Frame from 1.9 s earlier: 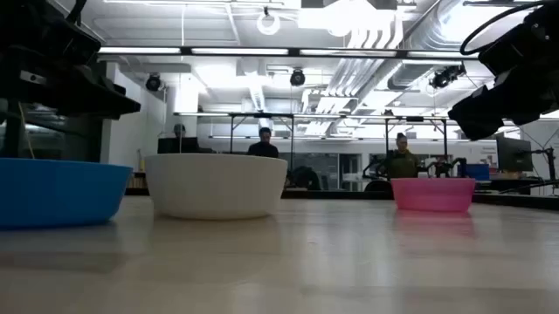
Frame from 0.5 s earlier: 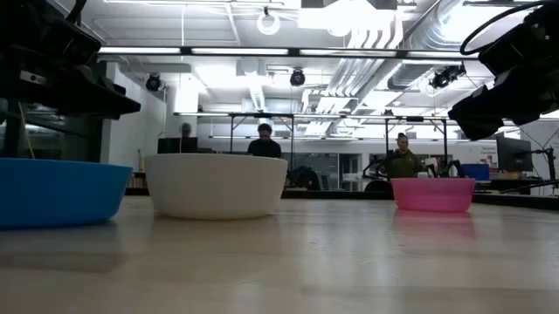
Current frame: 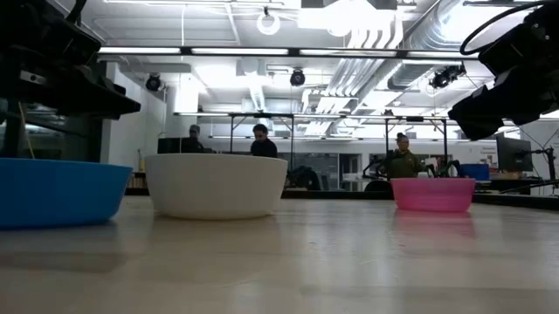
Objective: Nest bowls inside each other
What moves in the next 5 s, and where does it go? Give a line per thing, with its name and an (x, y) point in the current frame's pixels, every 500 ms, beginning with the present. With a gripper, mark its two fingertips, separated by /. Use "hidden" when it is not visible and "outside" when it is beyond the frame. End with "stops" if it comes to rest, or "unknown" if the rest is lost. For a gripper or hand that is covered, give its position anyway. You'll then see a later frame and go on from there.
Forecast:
robot's left gripper: (133, 112)/(129, 111) (134, 112)/(131, 111) (147, 102)/(146, 101) (154, 83)/(153, 82) (172, 88)/(172, 88) (189, 122)/(187, 121) (177, 141)/(176, 140) (161, 146)/(159, 145) (166, 170)/(164, 169) (169, 171)/(167, 170) (161, 173)/(158, 173)

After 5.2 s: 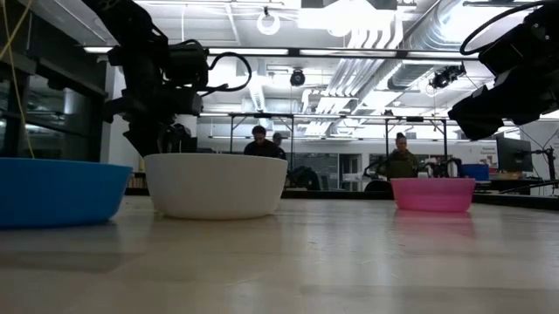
yellow bowl: hidden hidden hidden (171, 189) (172, 189) hidden hidden (212, 154) (220, 127) (214, 119) (210, 119)
robot's left gripper: (161, 174)/(158, 173) (160, 174)/(157, 174) (157, 176)/(154, 175) (157, 184)/(154, 184) (157, 185)/(154, 184) (164, 180)/(163, 180) (177, 168)/(177, 168) (200, 143)/(200, 143) (210, 115)/(210, 115) (203, 101)/(203, 101) (190, 101)/(190, 101)

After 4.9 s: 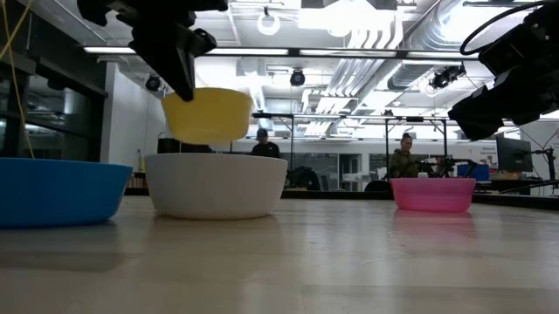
yellow bowl: (207, 116) (223, 133) (224, 159) hidden hidden hidden hidden hidden hidden hidden hidden
robot's left gripper: (190, 98)/(190, 98) (205, 113)/(205, 113) (208, 138)/(208, 138) (198, 164)/(198, 164) (200, 173)/(199, 174) (206, 172)/(200, 173) (222, 153)/(215, 154) (208, 126)/(204, 126) (171, 117)/(168, 117) (130, 125)/(125, 125) (94, 145)/(85, 144)

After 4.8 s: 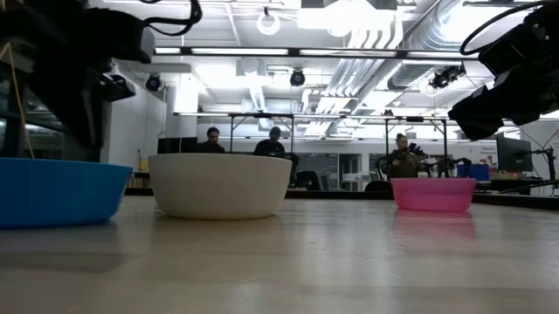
blue bowl: (52, 193) (52, 193) (52, 193) (52, 193) (52, 193) (52, 193) (51, 193) (44, 193) (45, 188) (76, 162) (132, 151)
robot's left gripper: (99, 144)/(91, 142) (97, 147)/(88, 145) (93, 156)/(84, 155) (96, 157)/(89, 156) (82, 178)/(75, 177) (80, 178)/(73, 177) (80, 177)/(74, 177) (78, 176)/(77, 176) (76, 166)/(76, 166) (113, 127)/(113, 127) (170, 115)/(170, 115)

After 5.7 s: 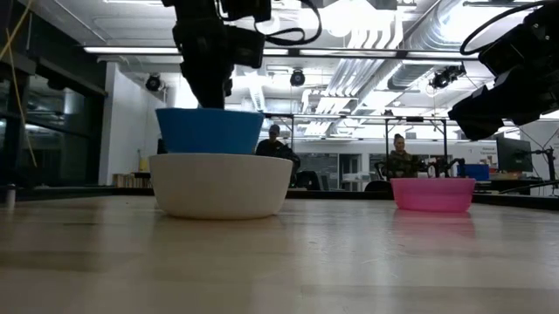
blue bowl: (211, 135) (216, 140) (224, 159) (225, 173) hidden hidden hidden hidden hidden hidden hidden
robot's left gripper: (218, 126)/(218, 126) (224, 135)/(224, 135) (232, 150)/(232, 150) (233, 158)/(231, 157) (238, 159)/(237, 158) (241, 123)/(241, 122) (240, 90)/(240, 88) (216, 70)/(215, 67) (183, 65)/(181, 62) (166, 71)/(163, 68) (159, 71)/(156, 68)

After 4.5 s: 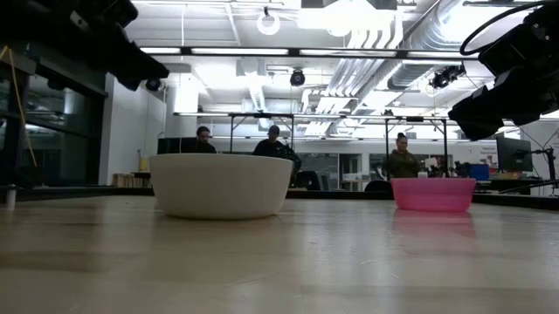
robot's left gripper: (166, 71)/(163, 68) (159, 71)/(156, 68) (151, 68)/(148, 65) (145, 62)/(140, 59) (134, 71)/(129, 68) (141, 85)/(138, 83) (136, 85)/(132, 82) stops

